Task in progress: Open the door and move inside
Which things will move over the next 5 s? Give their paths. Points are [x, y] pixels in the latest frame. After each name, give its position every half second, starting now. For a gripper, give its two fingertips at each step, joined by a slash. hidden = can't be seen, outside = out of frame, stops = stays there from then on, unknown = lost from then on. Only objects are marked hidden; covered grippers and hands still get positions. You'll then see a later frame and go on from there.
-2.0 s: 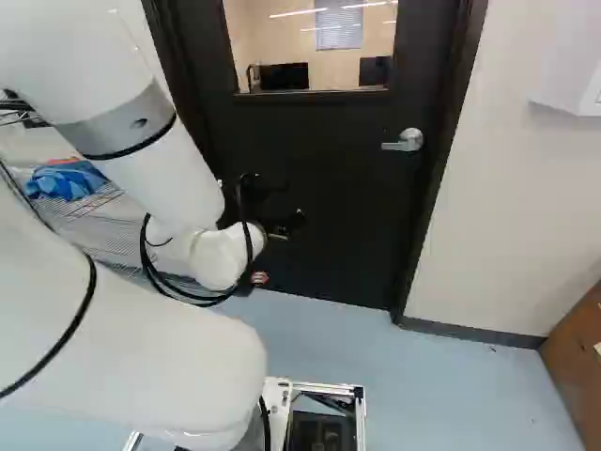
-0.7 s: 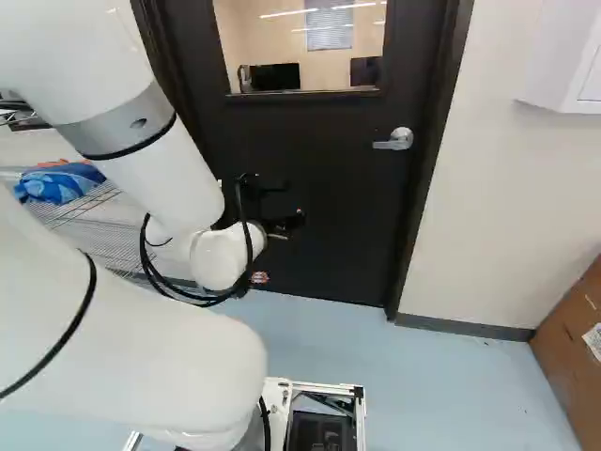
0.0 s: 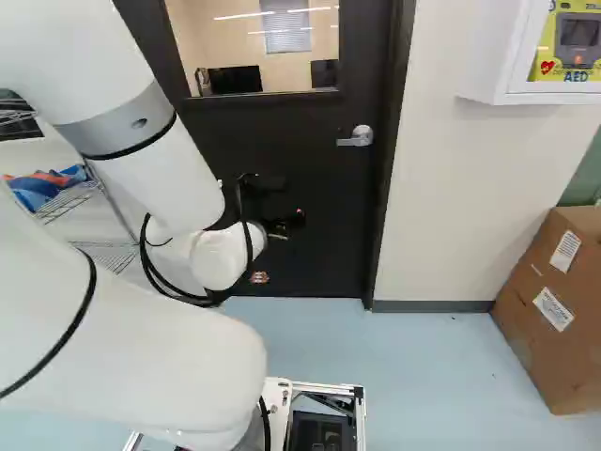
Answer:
black door with window: [269, 144] [235, 148] [230, 148] [225, 148] [214, 151] [207, 151] stops
black robot gripper: [296, 212]/[304, 215] [296, 212]/[304, 215] [296, 212]/[304, 215] [296, 212]/[304, 215] [296, 212]/[304, 215] [296, 211]/[304, 214] [297, 202]/[306, 205] [298, 190]/[306, 193] [298, 176]/[306, 179] [298, 163]/[306, 166] [298, 150]/[306, 153]

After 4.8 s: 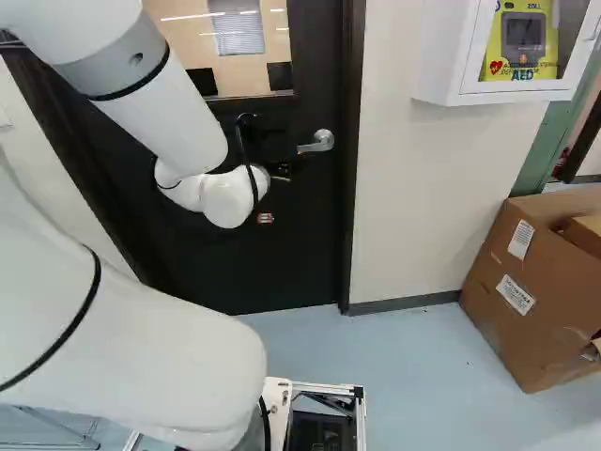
black robot gripper: [298, 155]/[306, 158] [298, 142]/[306, 145] [299, 135]/[307, 138] [300, 132]/[308, 135] [303, 137]/[311, 140] [305, 145]/[313, 148] [307, 155]/[314, 157] [307, 164]/[315, 167] [309, 170]/[316, 173] stops

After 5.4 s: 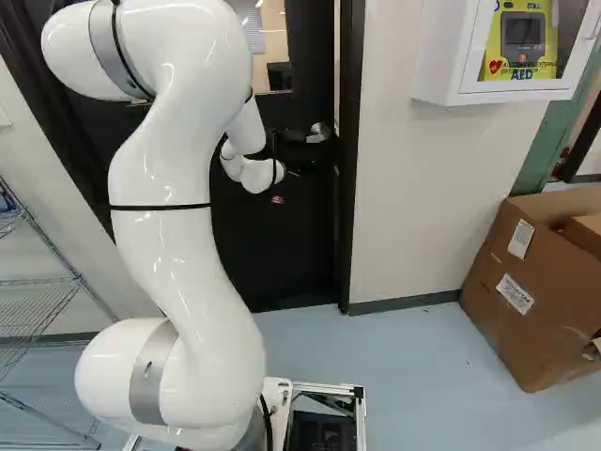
black door with window: [205, 148] [204, 148] [203, 147] [202, 147] [202, 147] [200, 146] [195, 144] [192, 143] stops
black robot gripper: [309, 163]/[316, 165] [300, 163]/[307, 165] [291, 163]/[298, 165] [282, 163]/[288, 165] [264, 161]/[270, 163] [255, 161]/[262, 163] [248, 160]/[255, 163] [246, 160]/[253, 163] [250, 162]/[256, 165] [255, 164]/[262, 167] [264, 169]/[271, 171]

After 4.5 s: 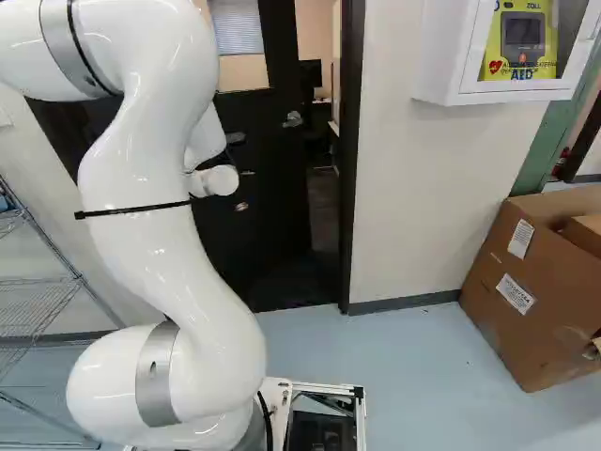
black door with window: [191, 143] [191, 143] [191, 143] [191, 143] [191, 143] [191, 143] [191, 143] [206, 145] [237, 146] [255, 148] [254, 151]
black robot gripper: [255, 164]/[262, 167] [264, 169]/[271, 171] [272, 173]/[280, 176] [283, 178]/[290, 180] [292, 182]/[300, 185] [299, 186]/[306, 189] stops

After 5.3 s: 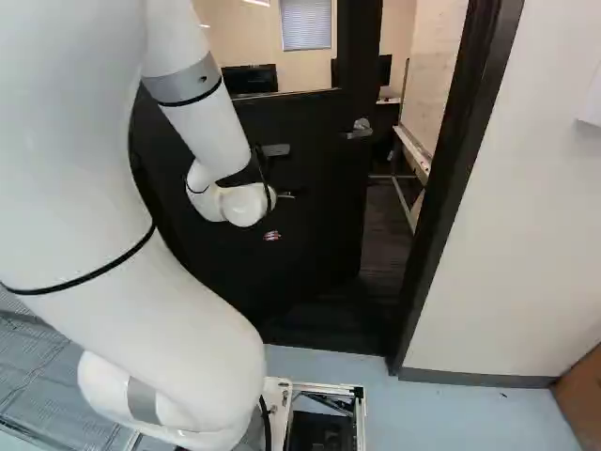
black door with window: [254, 153] [254, 157] [254, 158] [254, 158] [254, 158] [248, 156] [238, 153] [228, 151] [220, 150] [212, 148] [208, 148]
black robot gripper: [299, 186]/[306, 189] [299, 186]/[306, 189] [299, 186]/[307, 188] [300, 183]/[307, 186] [299, 178]/[307, 180] [292, 173]/[300, 176] [283, 170]/[291, 173] [276, 167]/[283, 170] [269, 165]/[276, 168] [263, 163]/[269, 165] [259, 162]/[266, 164]

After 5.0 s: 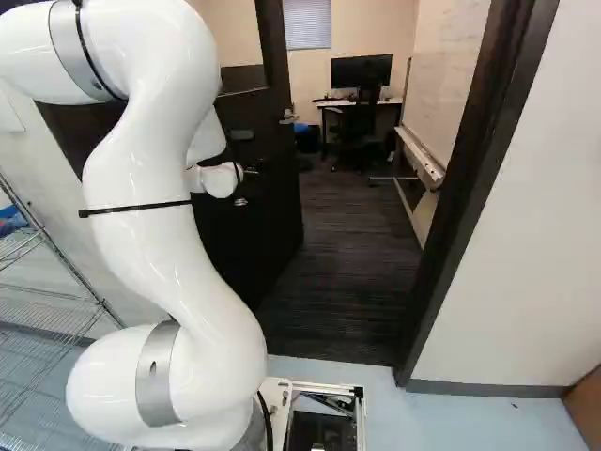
black door with window: [208, 148] [202, 147] [194, 146] [188, 146] [180, 146] [174, 146] stops
black robot gripper: [259, 162]/[266, 164] [254, 160]/[261, 163] [249, 158]/[256, 161] [244, 157]/[251, 160] [239, 156]/[245, 158] [233, 155]/[240, 158] [230, 154]/[237, 157] [239, 154]/[245, 157] [251, 154]/[257, 157] [262, 155]/[269, 158] [272, 156]/[279, 159]

